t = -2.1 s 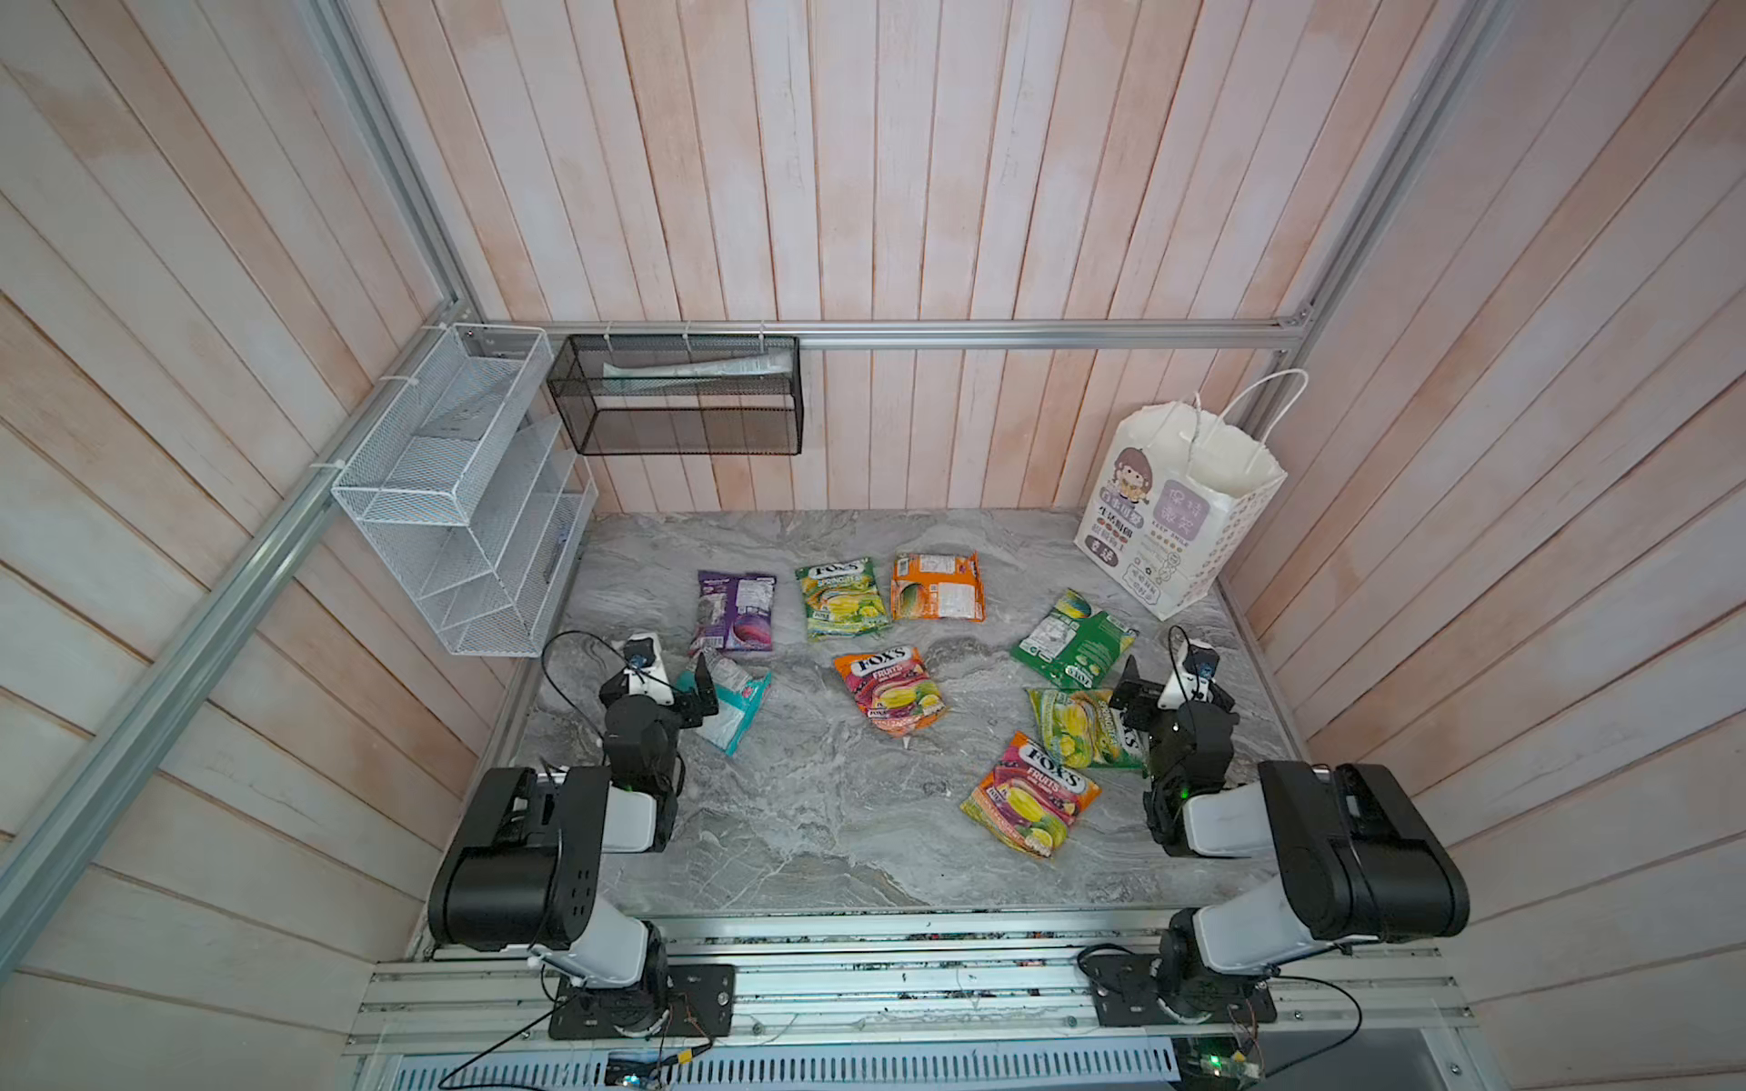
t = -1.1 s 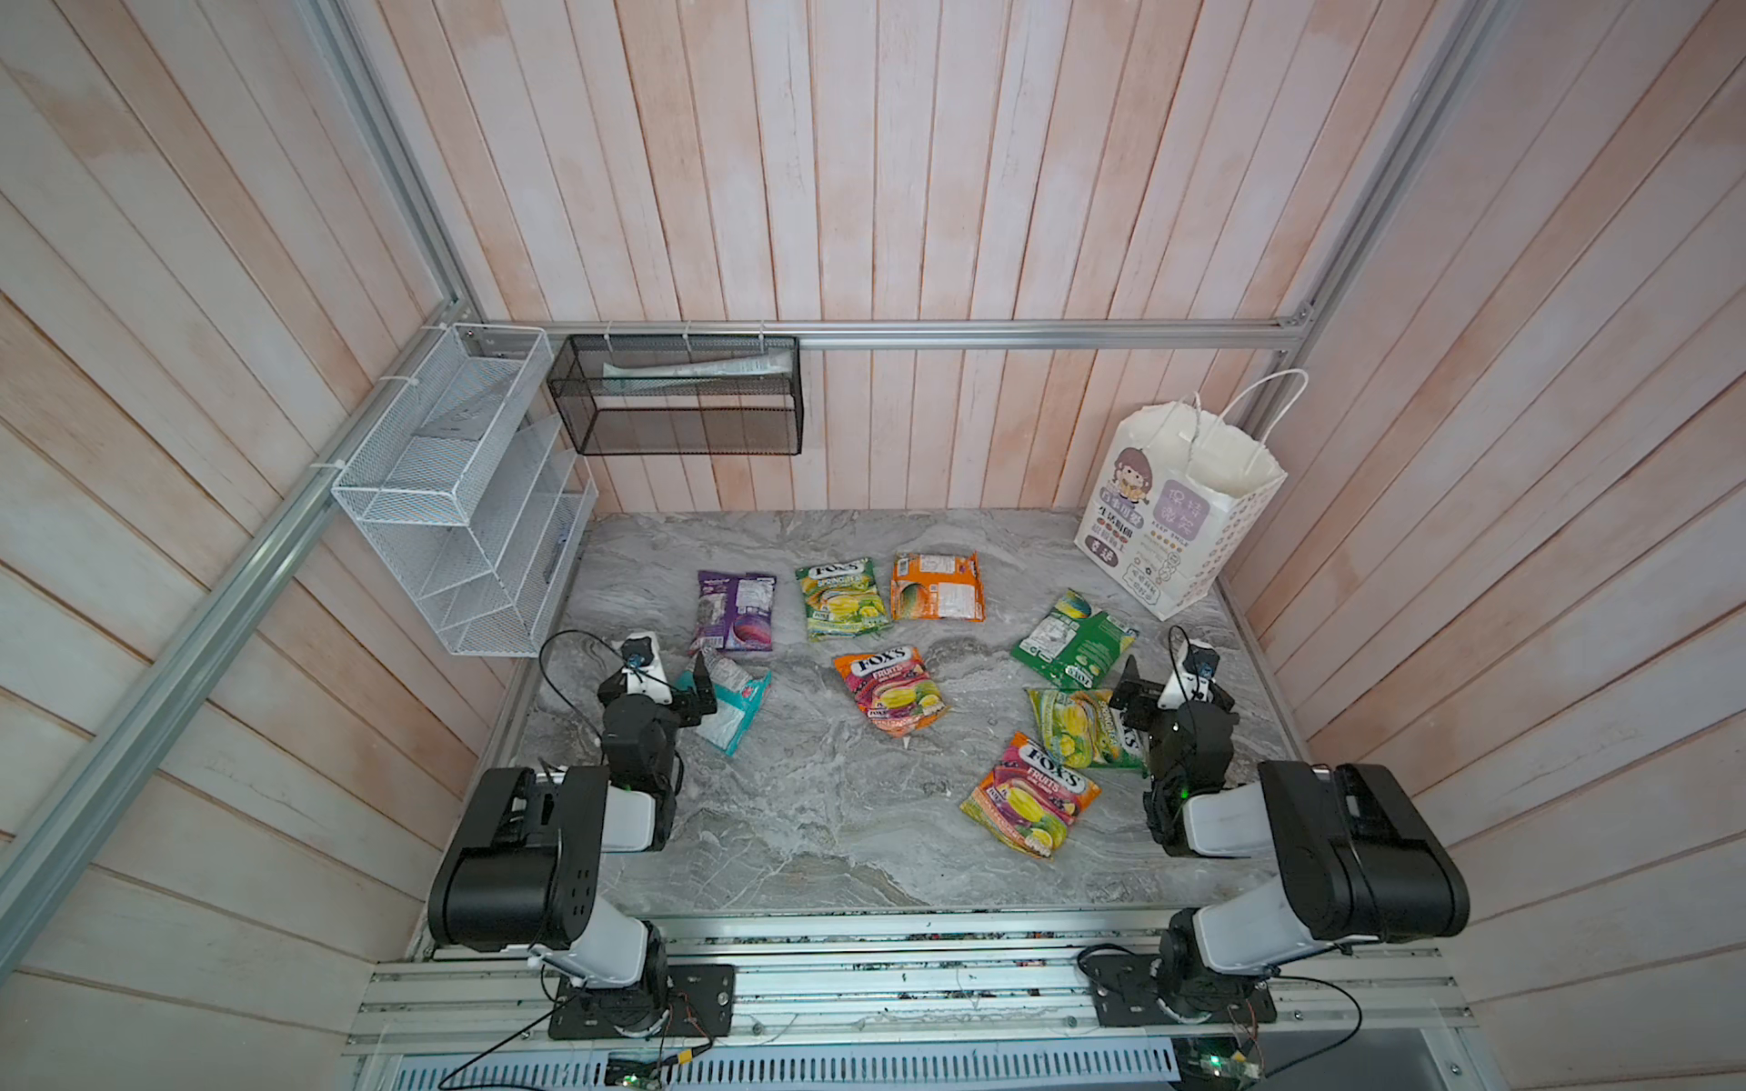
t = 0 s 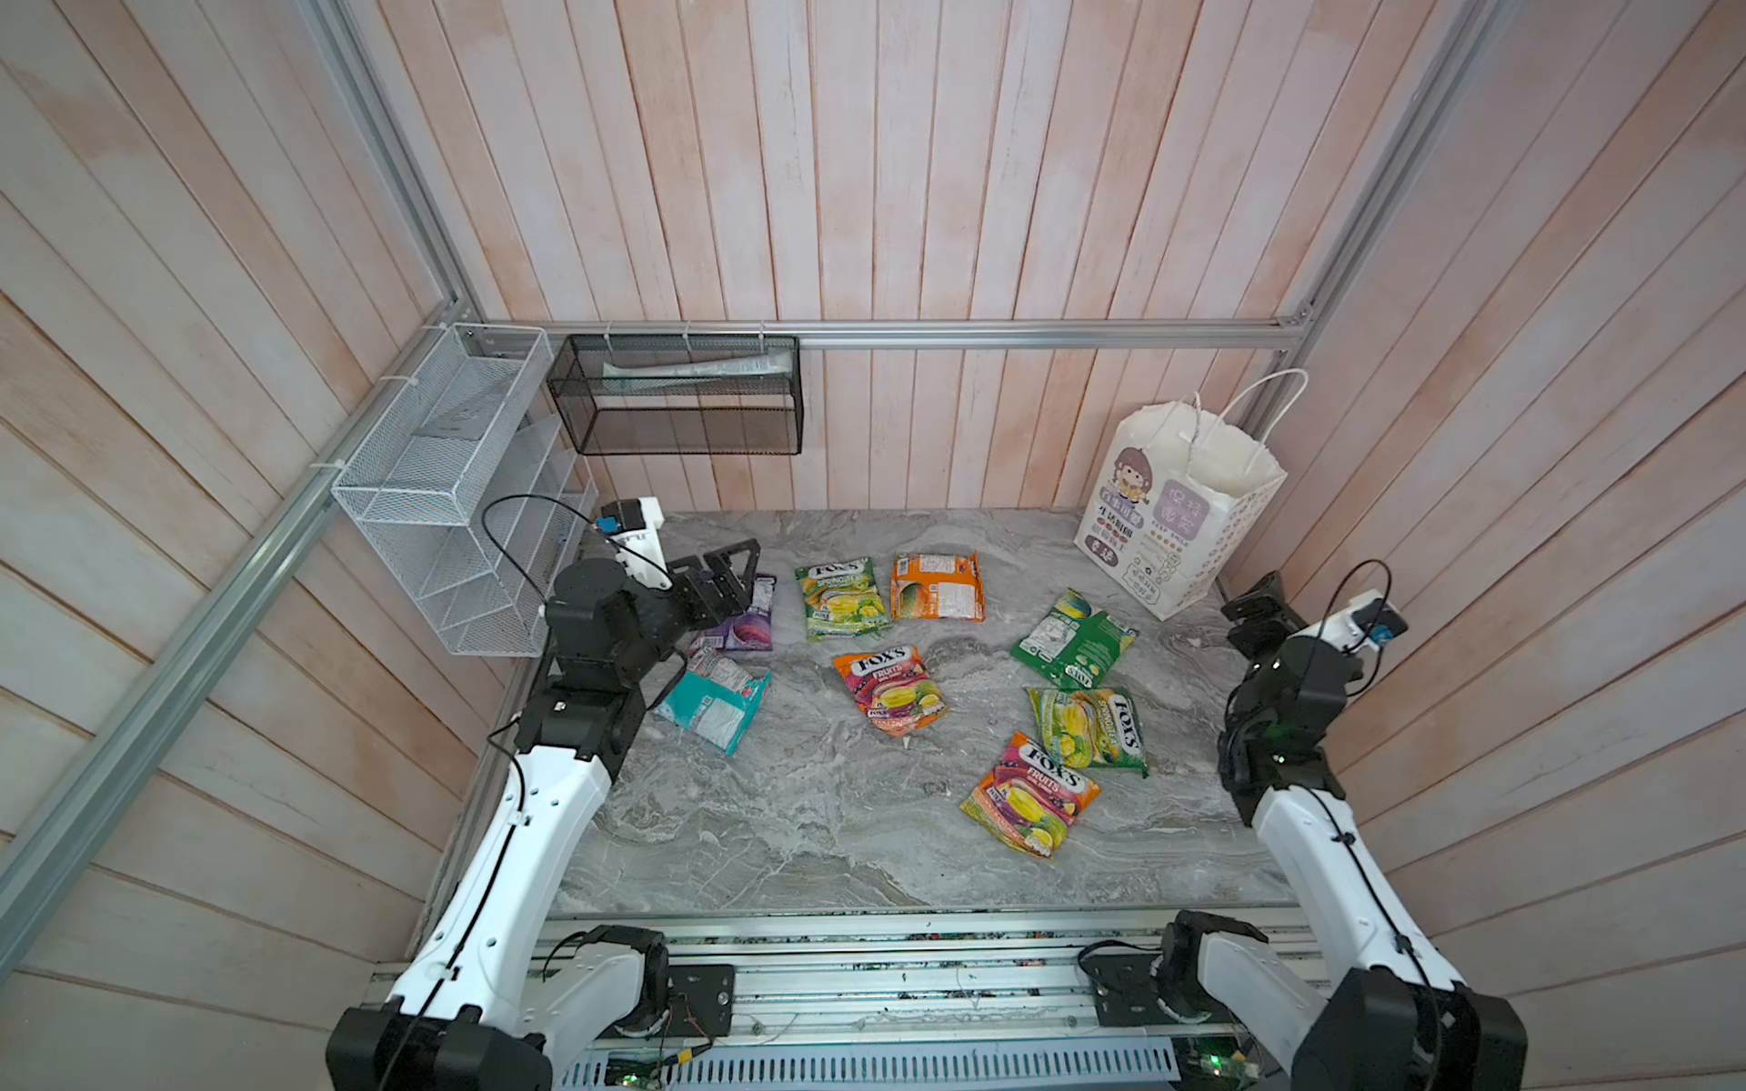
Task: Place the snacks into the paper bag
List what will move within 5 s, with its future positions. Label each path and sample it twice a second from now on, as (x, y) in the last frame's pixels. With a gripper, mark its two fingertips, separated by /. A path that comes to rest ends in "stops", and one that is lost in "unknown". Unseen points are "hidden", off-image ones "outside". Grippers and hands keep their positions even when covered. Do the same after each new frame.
white paper bag: (1179, 505) (1179, 505) (1179, 505) (1179, 505) (1173, 506) (1147, 511) (1121, 517) (1068, 542) (1009, 572) (959, 599) (979, 594)
robot's left gripper: (699, 559)/(756, 546) (736, 605)/(791, 618) (744, 601)/(796, 622) (755, 606)/(804, 629) (758, 606)/(807, 632) (758, 606)/(806, 634) (753, 605)/(803, 632) (763, 612)/(815, 631) (874, 651)/(927, 653) (893, 605)/(945, 592) (877, 596)/(929, 581)
robot's right gripper: (1273, 575)/(1329, 629) (1307, 470)/(1334, 536) (1272, 477)/(1293, 530) (1254, 469)/(1274, 516) (1236, 472)/(1250, 505) (1240, 495)/(1240, 497) (1193, 455)/(1193, 456) (1085, 488)/(1085, 490) (1070, 554)/(1071, 558) (1063, 541)/(1102, 587) (1053, 528)/(1128, 531)

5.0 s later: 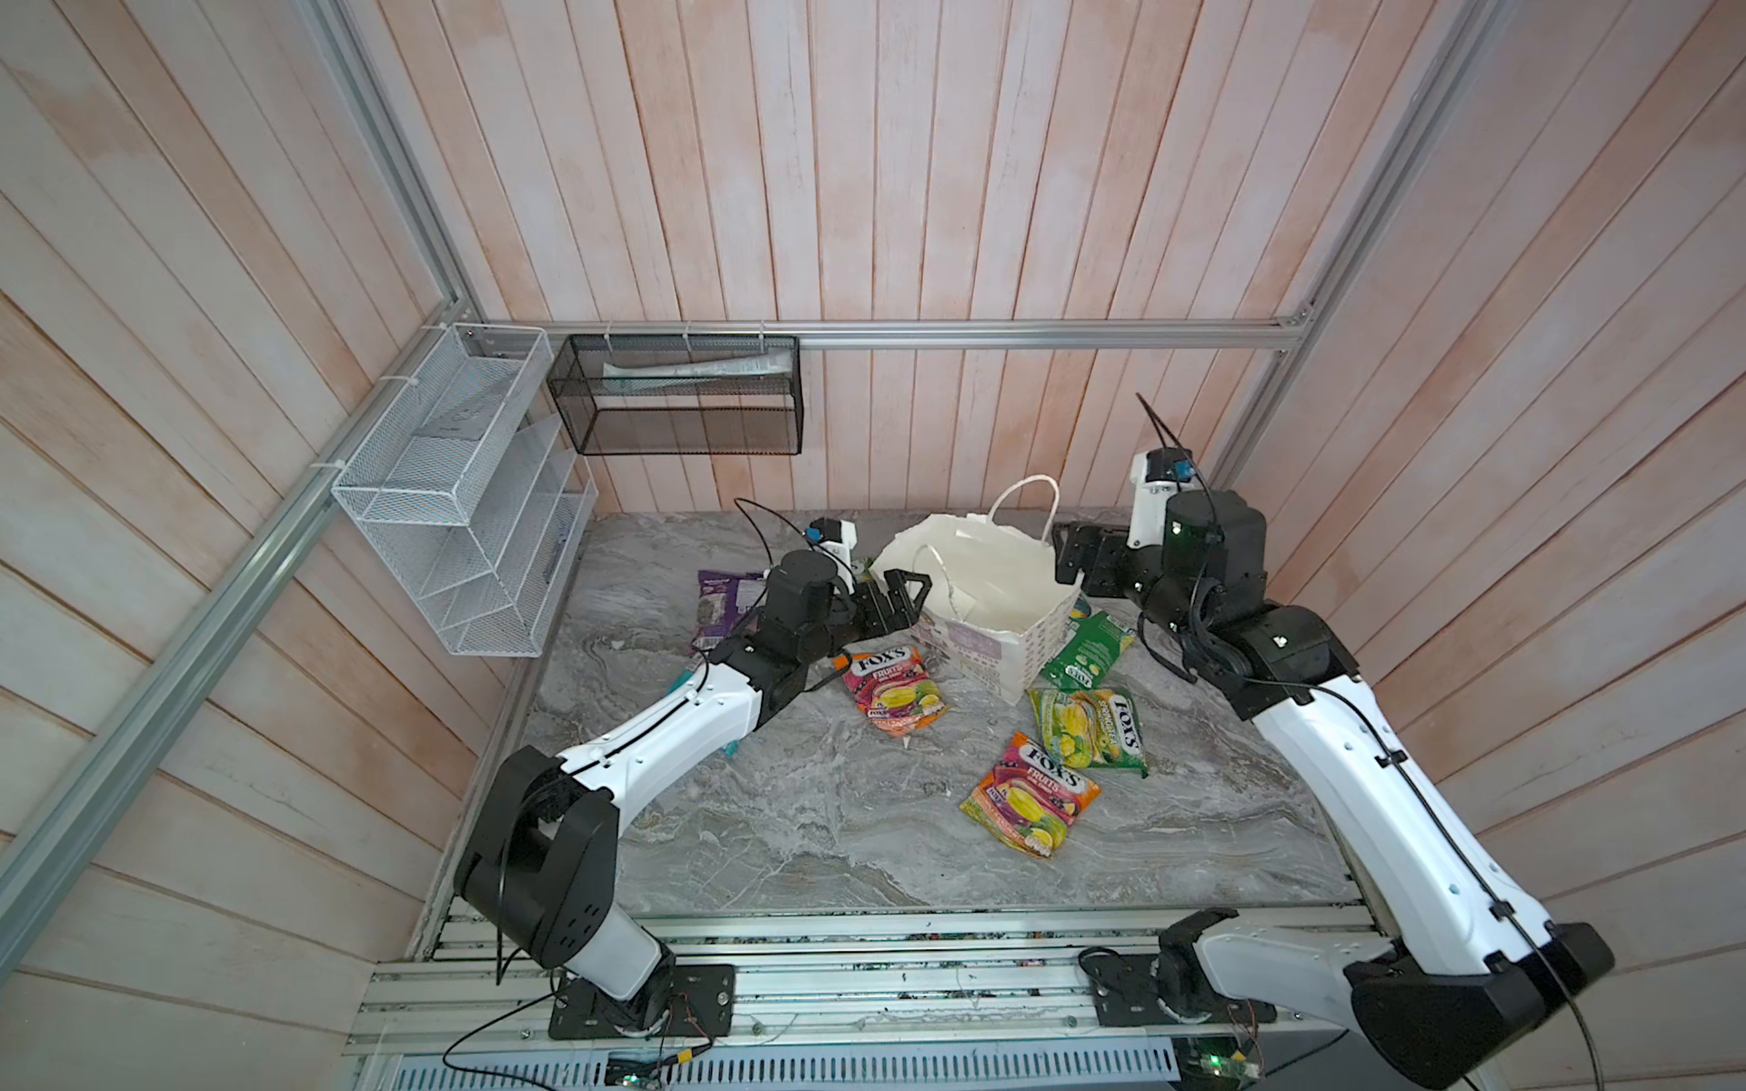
teal snack packet: (717, 701) (717, 701) (717, 701) (717, 701) (717, 701) (717, 701) (717, 701) (717, 701) (718, 701) (722, 700) (735, 654)
robot's left gripper: (878, 597)/(930, 582) (880, 586)/(932, 573) (876, 584)/(928, 572) (864, 572)/(916, 562) (864, 536)/(916, 532) (805, 510)/(862, 520) (697, 674)/(746, 634) (683, 741)/(727, 688) (691, 757)/(727, 709) (706, 738)/(726, 712) (728, 713)/(729, 712)
robot's right gripper: (1055, 529)/(1129, 534) (1026, 559)/(1097, 541) (1027, 557)/(1069, 541) (1042, 554)/(1050, 550) (1050, 554)/(1052, 554) (1082, 556)/(1083, 556) (1078, 573)/(1079, 573) stops

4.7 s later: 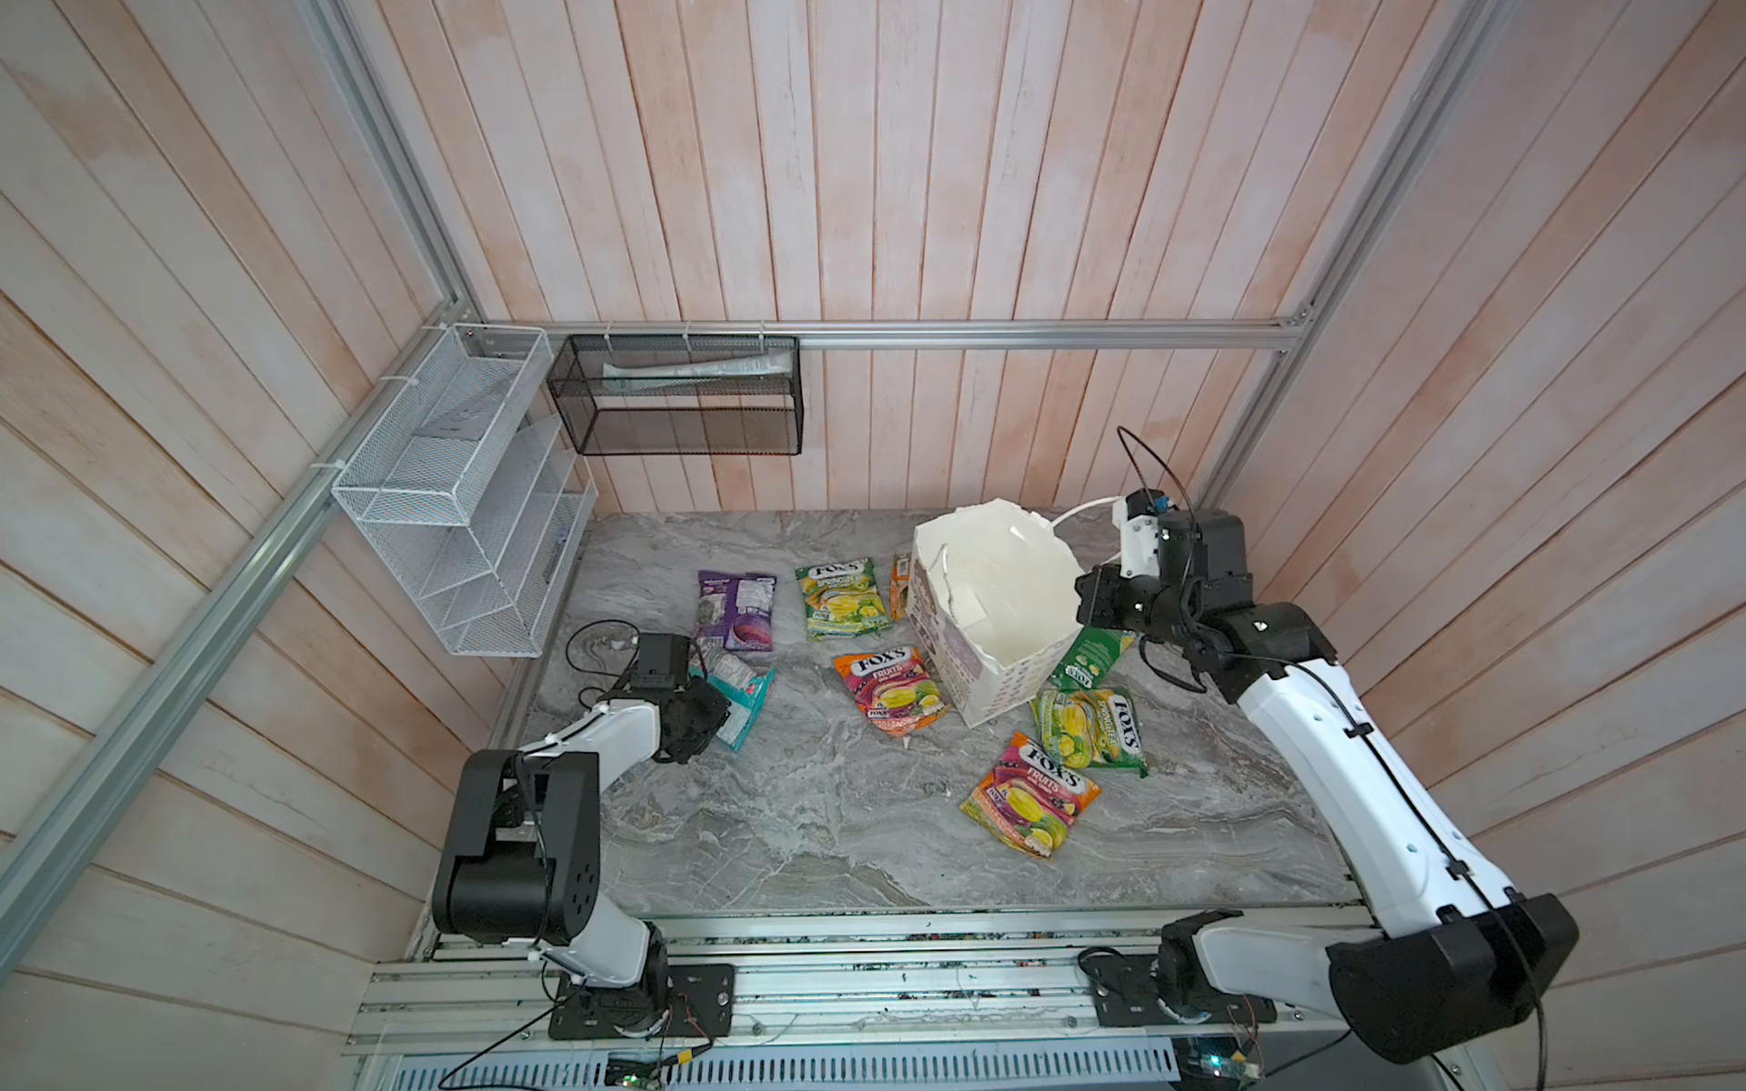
teal snack packet: (726, 698) (740, 632) (774, 543) (909, 467) (992, 510) (1000, 565) (992, 596) (969, 627) stops
robot's left gripper: (712, 729)/(724, 713) (729, 694)/(729, 693) (753, 544)/(754, 544) (899, 431)/(900, 431) (983, 527)/(984, 527) (1005, 569)/(1006, 570) (994, 578)/(995, 578) (972, 538)/(1026, 552) (884, 460)/(955, 475) (718, 559)/(778, 538) (696, 604)/(750, 579)

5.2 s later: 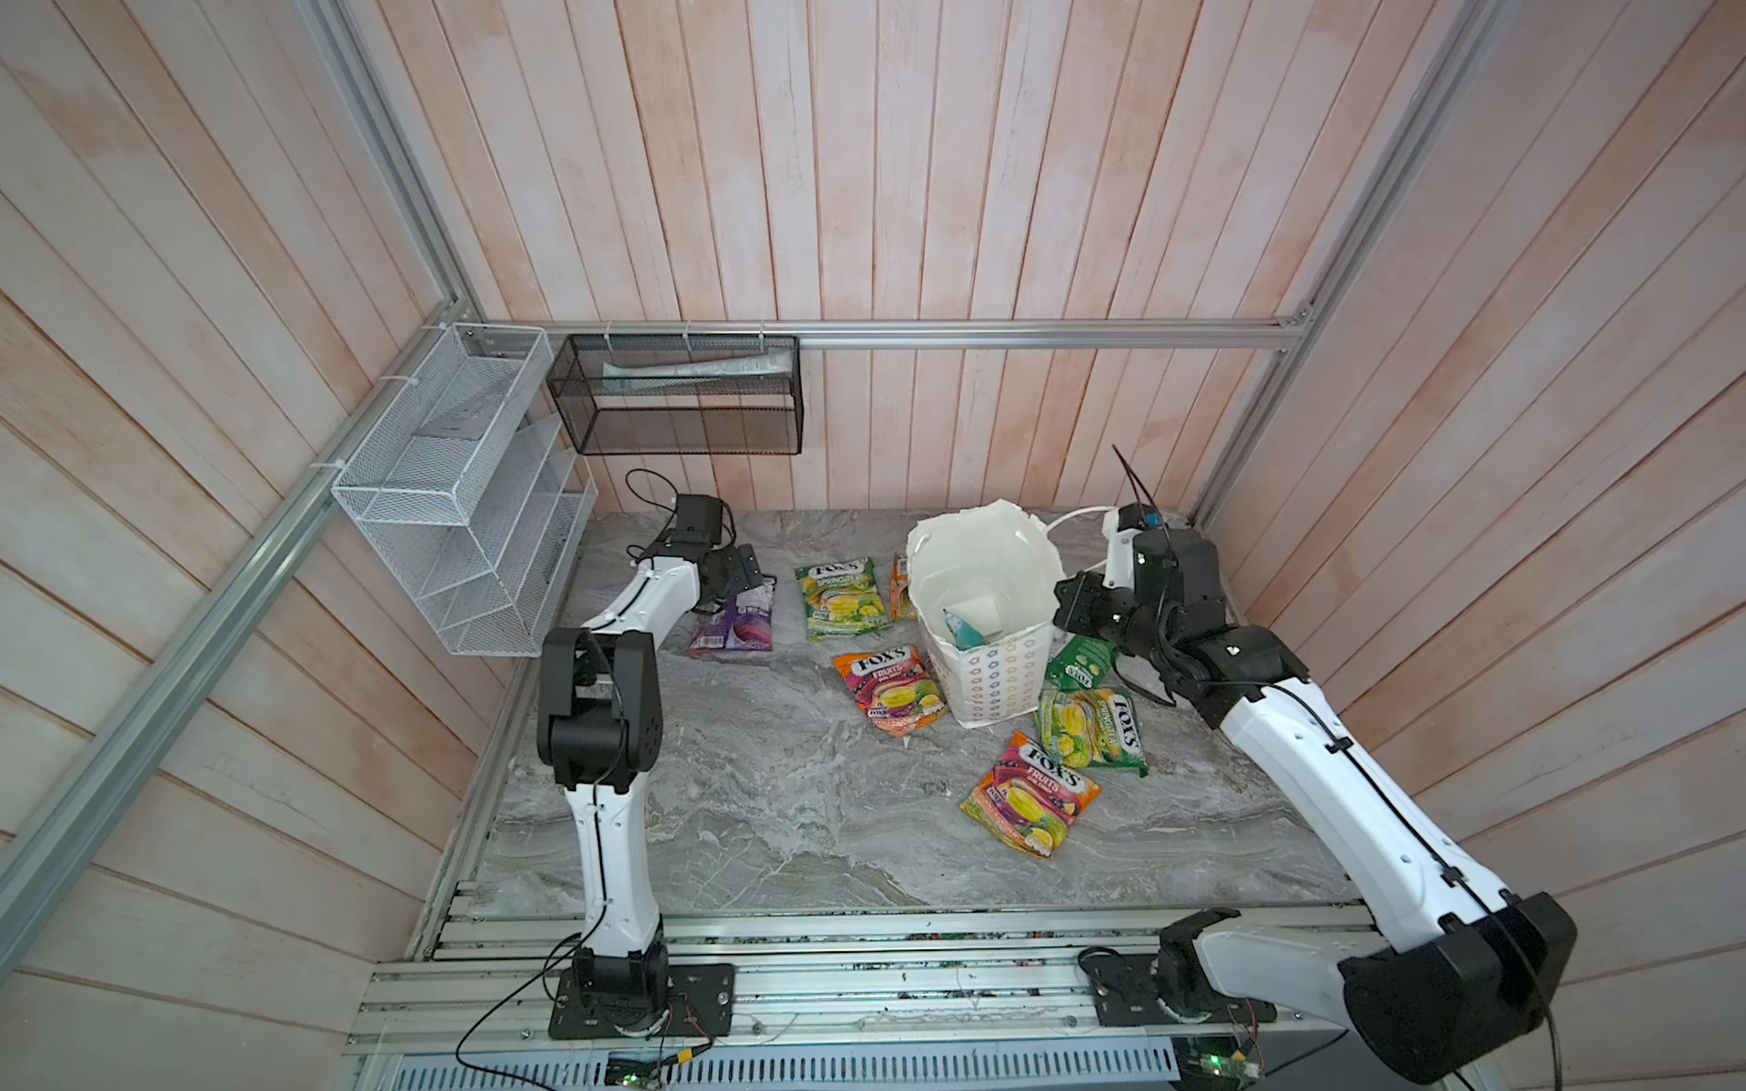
purple snack packet: (734, 611) (734, 611) (734, 611) (736, 607) (770, 573) (861, 483) (1008, 479) (1009, 542) (996, 584) (969, 615) (962, 627)
robot's left gripper: (695, 592)/(750, 573) (708, 609)/(763, 594) (712, 613)/(751, 602) (731, 612)/(737, 610) (733, 572)/(738, 570) (812, 463)/(817, 461) (997, 459)/(1003, 458) (999, 544)/(1005, 544) (985, 579)/(991, 579) (978, 576)/(995, 576) (986, 531)/(1018, 532)

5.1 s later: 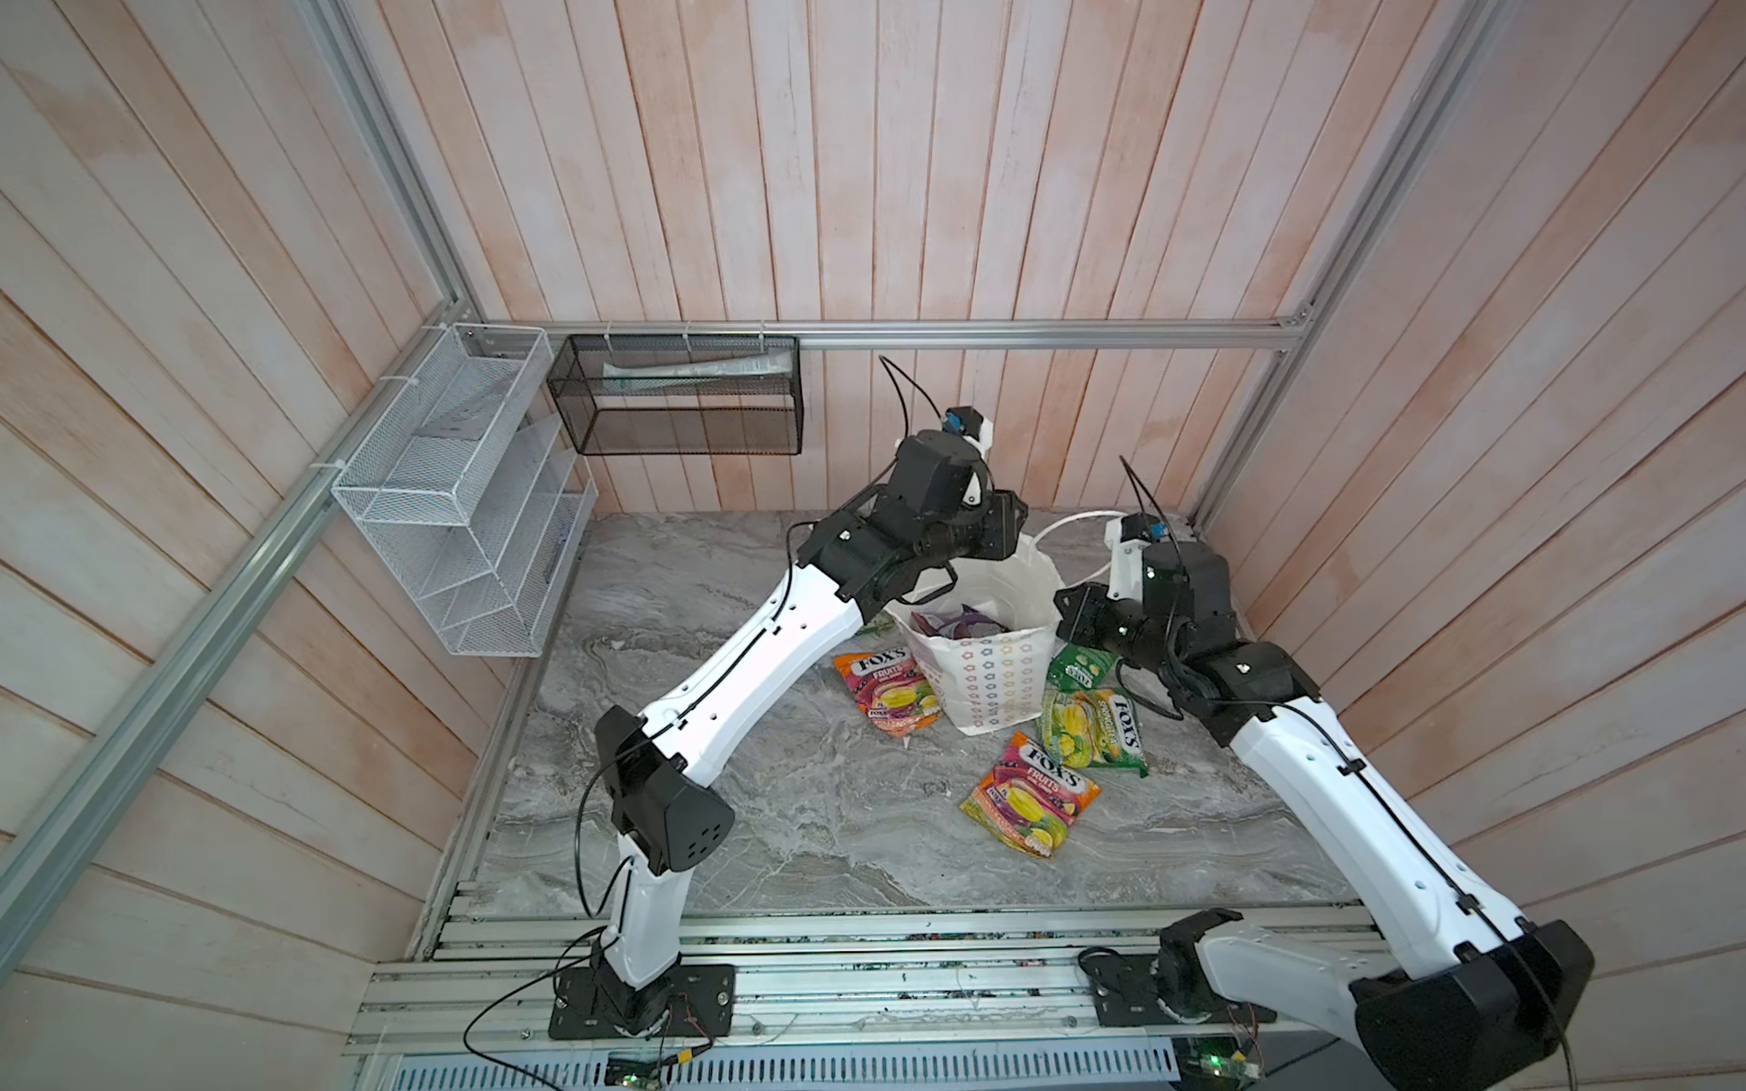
orange and pink Fox's candy packet: (889, 690) (889, 690) (889, 690) (889, 690) (891, 690) (893, 690) (894, 690) (889, 684) (856, 615) (839, 498) (909, 501)
robot's left gripper: (989, 510)/(1026, 512) (915, 474)/(983, 492) (803, 585)/(871, 587) (829, 682)/(882, 668) (827, 689)/(871, 668) (847, 689)/(883, 670) (854, 686)/(877, 670) (864, 676)/(866, 674) (834, 601)/(836, 599) (800, 484)/(804, 483) (907, 447)/(911, 449)
robot's right gripper: (1057, 596)/(1059, 596) (1067, 594)/(1068, 594) (1108, 586)/(1109, 587) (1104, 589)/(1105, 590) stops

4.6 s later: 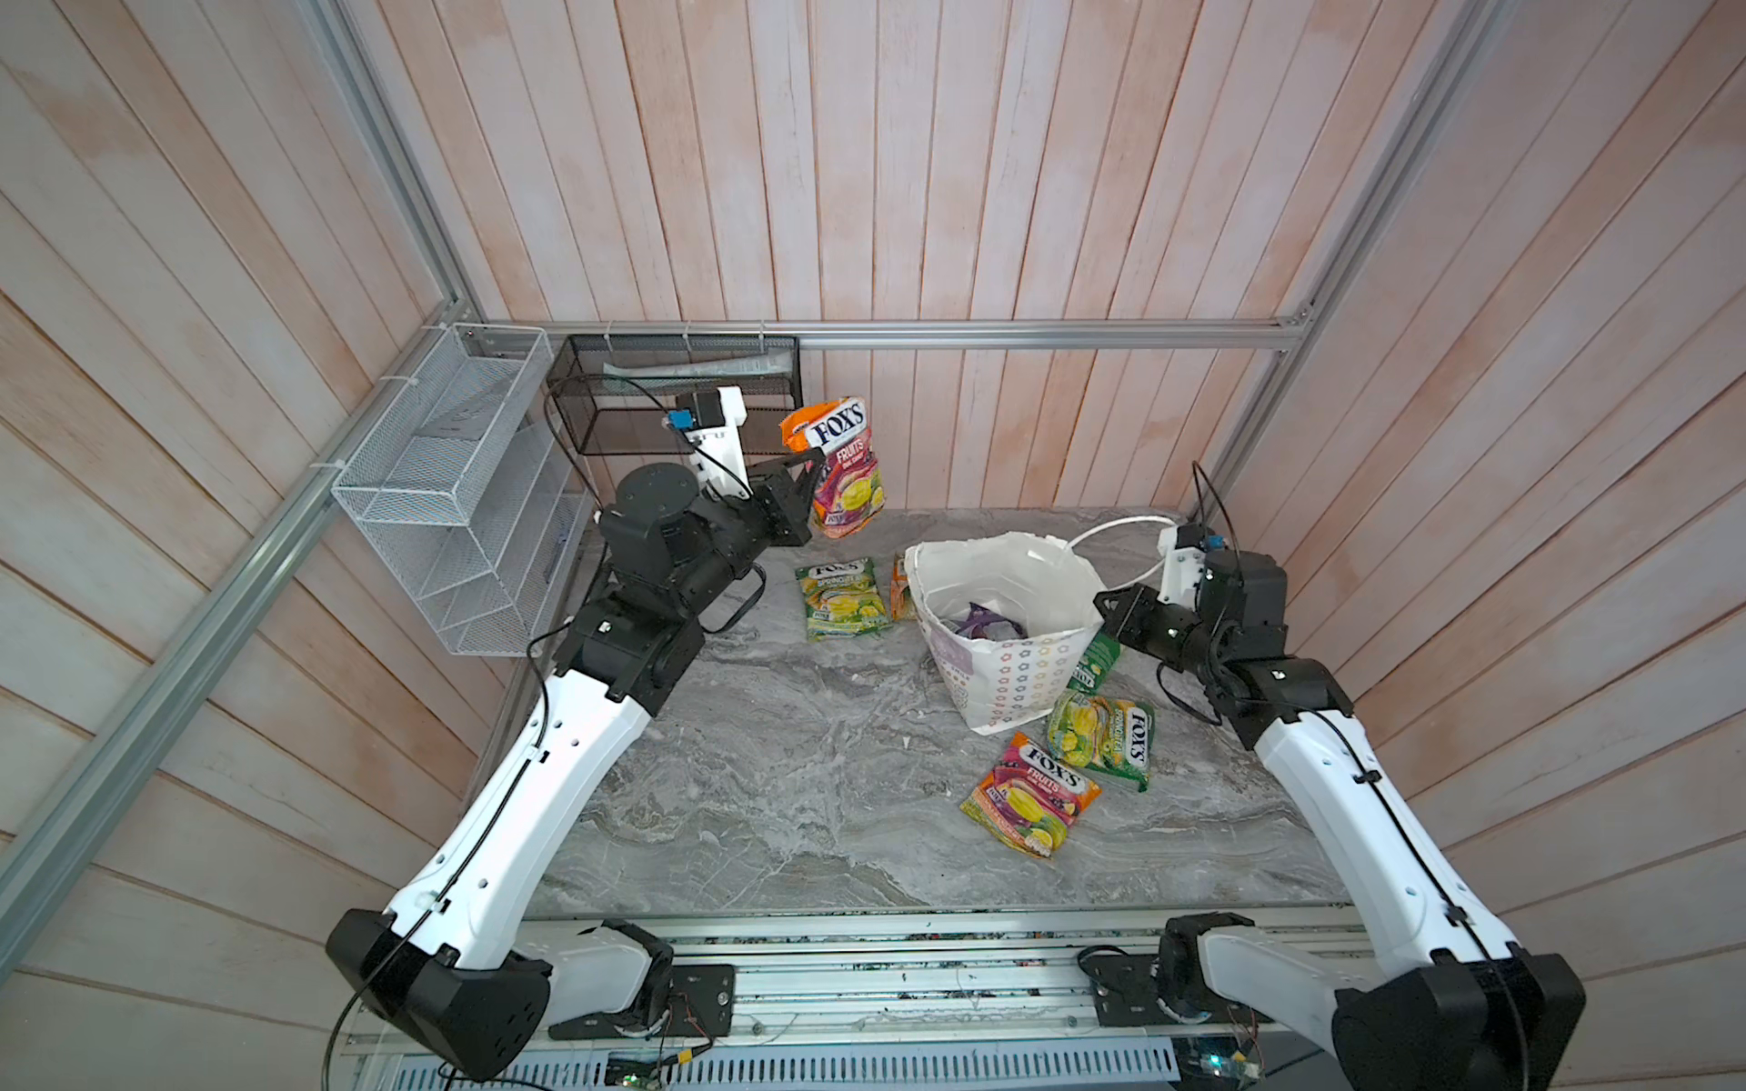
orange and pink Fox's candy packet: (835, 466) (936, 513) (1016, 555) (1005, 578) (996, 603) (993, 612) stops
robot's left gripper: (816, 456)/(820, 455) (943, 465)/(946, 468) (986, 537)/(988, 541) (990, 555)/(991, 558) (994, 555)/(1010, 579) (996, 500)/(1043, 561) (952, 425)/(1020, 489) (750, 523)/(814, 509) (778, 609)/(831, 582) (783, 594)/(831, 571) (798, 589)/(842, 574)

